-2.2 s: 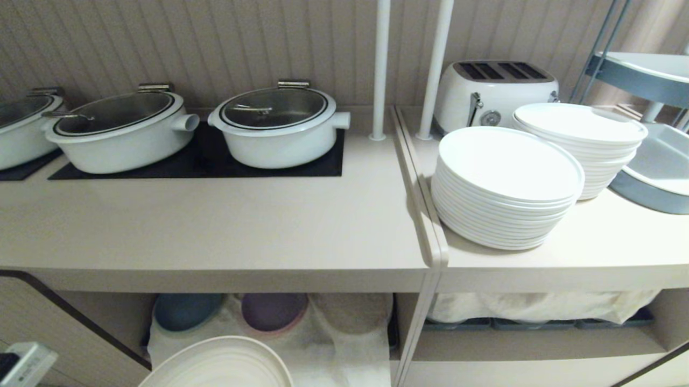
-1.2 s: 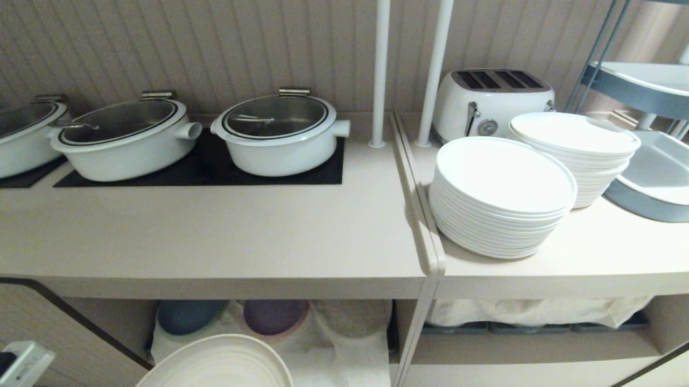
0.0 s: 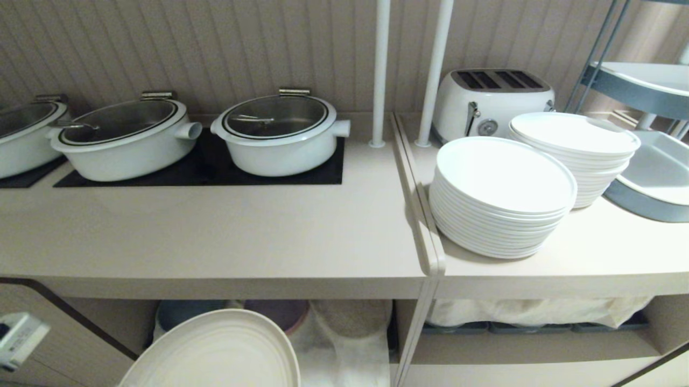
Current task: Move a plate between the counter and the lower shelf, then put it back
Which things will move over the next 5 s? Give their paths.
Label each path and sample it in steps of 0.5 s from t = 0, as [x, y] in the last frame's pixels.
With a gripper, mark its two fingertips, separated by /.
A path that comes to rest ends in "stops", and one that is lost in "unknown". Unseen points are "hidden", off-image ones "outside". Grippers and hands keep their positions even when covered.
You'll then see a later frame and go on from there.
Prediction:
cream plate: [207, 386] [214, 354] [226, 313] [238, 272] [250, 231] [255, 217] [255, 207] [257, 211] [257, 216] [257, 219] [258, 221]
robot's left gripper: outside [138, 362]/[140, 361] [162, 306]/[163, 305] [178, 265]/[179, 264] [193, 233]/[194, 233] [202, 223]/[203, 222] [206, 214]/[207, 214] [211, 218]/[212, 218] [213, 223]/[214, 223] stops

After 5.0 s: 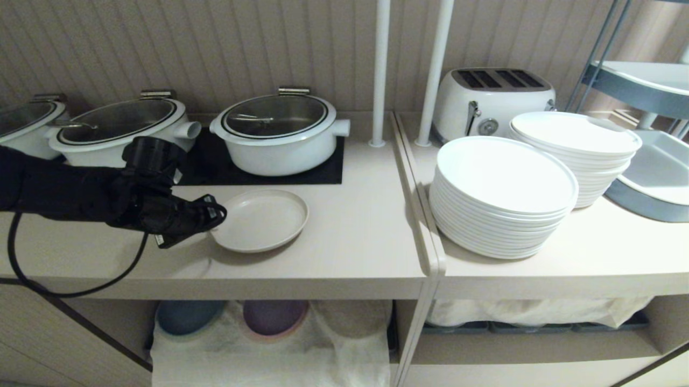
robot's left gripper: [213, 228]/[215, 227] [213, 229]/[215, 229] [214, 231]/[215, 230] [210, 233]/[217, 229] [197, 239]/[228, 222] [189, 238]/[230, 217] [183, 233]/[227, 210] [181, 228]/[214, 211] [189, 221]/[190, 220] [167, 234]/[169, 233] [139, 239]/[141, 238]

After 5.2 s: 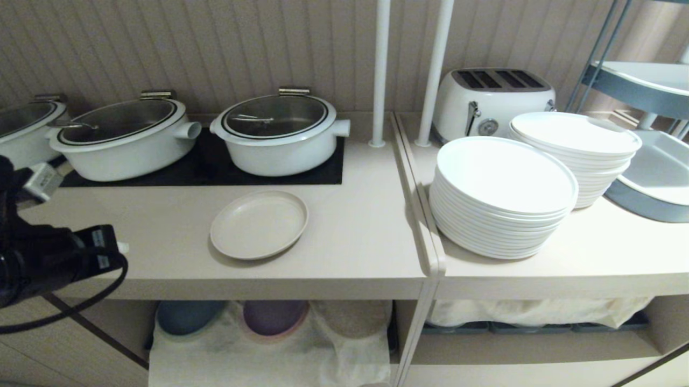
robot's left gripper: [123, 249]/[125, 249] [89, 283]/[91, 283] [63, 329]/[65, 329] [41, 377]/[43, 378] [32, 384]/[35, 385] [24, 382]/[27, 383] outside outside stops

